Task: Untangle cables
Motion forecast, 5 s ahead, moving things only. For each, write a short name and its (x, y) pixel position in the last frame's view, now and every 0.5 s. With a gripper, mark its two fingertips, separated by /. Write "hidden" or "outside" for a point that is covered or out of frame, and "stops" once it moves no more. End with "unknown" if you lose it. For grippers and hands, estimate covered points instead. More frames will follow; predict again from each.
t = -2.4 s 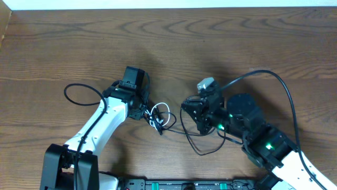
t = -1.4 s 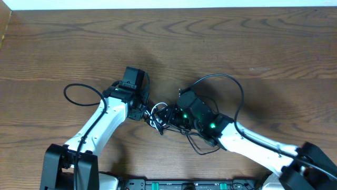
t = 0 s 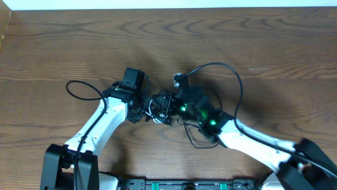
black cable: (185, 115) (192, 105) (189, 102) (183, 100) (181, 99) (180, 98) (174, 97) (173, 98) (179, 102) (176, 105) (170, 102)
white cable: (156, 111) (164, 116) (165, 118) (160, 116) (161, 115) (163, 118) (163, 116) (163, 113) (166, 109) (164, 103) (155, 97)
robot's left gripper: (143, 110)/(144, 108) (137, 119)/(151, 100) (146, 121)/(159, 102) (146, 122)/(159, 102) (156, 133)/(166, 111) (161, 130)/(163, 124) (159, 125)/(160, 121) (155, 123)/(157, 119) (156, 114)/(159, 110) (158, 98)/(166, 90) (146, 90)/(149, 85)
robot's right gripper: (154, 97)/(154, 97) (162, 109)/(162, 109) (166, 106)/(166, 106) (164, 107)/(164, 107) (162, 103)/(162, 103) (161, 106)/(161, 106) (150, 111)/(150, 111) (174, 101)/(174, 101) (178, 112)/(190, 105) (179, 123)/(192, 115) (175, 115)/(185, 108)

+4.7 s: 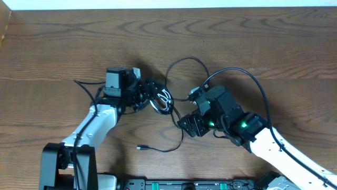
black cable: (175, 103) (166, 100) (172, 104) (174, 106) (173, 107) (174, 100) (175, 94) (176, 89) (182, 89) (187, 90) (190, 91)
white cable: (162, 101) (150, 94) (153, 101) (154, 105) (152, 105) (155, 96) (157, 88) (161, 82) (170, 84) (180, 85) (188, 84)
robot's left gripper: (154, 96)/(164, 87) (147, 89)/(147, 88) (150, 98)/(150, 96) (150, 104)/(151, 103) (146, 101)/(146, 100) (136, 87)/(136, 86) (141, 84)/(141, 83) (159, 81)/(159, 81) (166, 85)/(166, 84) (172, 90)/(172, 89) (175, 89)/(175, 89)
robot's right gripper: (178, 123)/(191, 115) (167, 115)/(176, 107) (153, 118)/(161, 113) (162, 116)/(162, 116) (162, 116)/(162, 116) (182, 120)/(184, 120) (175, 110)/(187, 111) (171, 91)/(180, 94) (169, 74)/(176, 79) (188, 52)/(190, 53) (233, 63)/(235, 63)

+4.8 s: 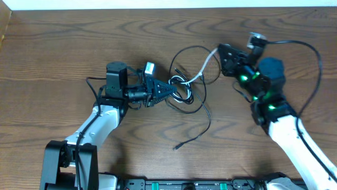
black cable: (191, 91) (190, 91) (186, 94) (186, 94) (186, 94) (186, 94) (184, 91) (184, 91) (187, 92) (190, 92) (192, 89)
white cable: (189, 81) (186, 88) (172, 99) (170, 99) (169, 100) (168, 98) (165, 94) (165, 94) (172, 96) (177, 95) (181, 88)
robot's left gripper: (175, 91)/(176, 90) (172, 86)/(173, 85) (160, 107)/(159, 104) (158, 107)/(157, 100) (156, 106)/(156, 101) (156, 105)/(156, 101) (151, 105)/(152, 101) (155, 106)/(156, 104) (166, 108)/(166, 106) (173, 96)/(173, 93) (177, 84)/(178, 83)
robot's right gripper: (221, 48)/(223, 48) (227, 81)/(233, 83) (197, 102)/(208, 100) (177, 116)/(188, 118) (163, 126)/(173, 135) (161, 111)/(167, 124) (162, 109)/(168, 121) (163, 109)/(168, 120) (175, 107)/(175, 107) (195, 111)/(195, 111) (220, 101)/(222, 103)

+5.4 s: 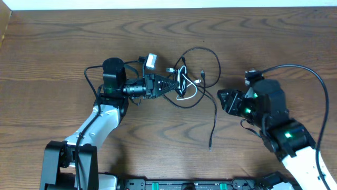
black cable: (193, 87) (200, 91) (202, 93) (203, 94) (203, 94) (203, 94) (203, 94) (200, 94) (199, 92) (191, 89) (178, 87)
white cable: (184, 83) (194, 87) (198, 89) (195, 90) (197, 91) (197, 90) (195, 94) (197, 94) (210, 97) (209, 99) (200, 98)
robot's left gripper: (178, 86)/(178, 85) (190, 88)/(190, 88) (195, 91)/(195, 91) (198, 92)/(198, 93) (198, 93)/(198, 93) (198, 93)/(198, 93) (198, 93)/(198, 94) (198, 96)/(197, 97) (183, 85)/(183, 85) (144, 63)/(144, 64) (133, 56)/(133, 56)
robot's right gripper: (219, 92)/(228, 94) (201, 85)/(209, 85) (200, 79)/(209, 81) (199, 81)/(209, 85) (218, 78)/(225, 82) (206, 83)/(212, 84) (198, 85)/(203, 87) (199, 94)/(199, 94) (248, 116)/(248, 116) (261, 115)/(261, 115) (270, 120)/(270, 120)

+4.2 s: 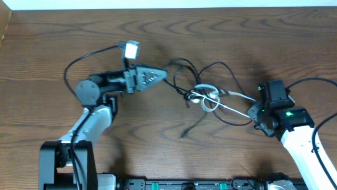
black cable: (199, 91) (186, 89) (173, 86) (171, 86) (175, 88) (182, 90) (192, 94) (194, 95) (195, 96) (197, 97) (199, 99)
white cable: (215, 99) (205, 98) (196, 98) (192, 98) (186, 95) (185, 95) (191, 98) (192, 101) (192, 103) (193, 104) (195, 105)
robot's left gripper: (165, 74)/(165, 74) (134, 58)/(134, 58) (121, 54)/(121, 53) (127, 54)/(127, 54) (152, 62)/(152, 62) (168, 72)/(168, 72) (184, 79)/(184, 79) (186, 76)/(186, 76) (187, 78)/(186, 78) (190, 83)/(190, 83) (197, 90)/(197, 90)
robot's right gripper: (258, 115)/(258, 115) (264, 115)/(264, 115) (279, 127)/(279, 127) (263, 106)/(271, 117) (211, 93)/(224, 92) (195, 100)/(204, 95) (193, 101)/(200, 99) (195, 102)/(195, 102) (185, 91)/(185, 91) (192, 88)/(195, 88) (192, 87)/(197, 91)

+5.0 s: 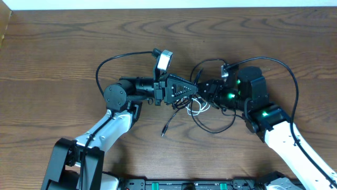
black cable: (199, 99) (205, 98) (211, 97) (212, 104) (209, 110) (206, 111) (202, 110) (200, 110) (200, 110) (202, 101) (200, 86)
white cable: (195, 105) (199, 103) (204, 102) (205, 108) (204, 110) (201, 109) (193, 105) (191, 104) (191, 104) (202, 93) (234, 69)
robot's left gripper: (197, 90)/(197, 90) (198, 91)/(198, 91) (197, 97)/(197, 97) (182, 81)/(182, 81) (185, 83)/(185, 83) (177, 78)/(178, 78) (177, 78)/(177, 78) (177, 78)/(177, 78) (177, 78)/(177, 78) (177, 78)/(177, 78) (167, 90)/(168, 89)
robot's right gripper: (192, 87)/(197, 91) (192, 91)/(192, 91) (203, 83)/(203, 83) (207, 91)/(207, 91) (208, 92)/(208, 92) (236, 108)/(243, 111) (204, 97)/(221, 97) (184, 119)/(195, 116) (180, 120)/(192, 118) (188, 103)/(188, 103) (256, 53)/(256, 53)

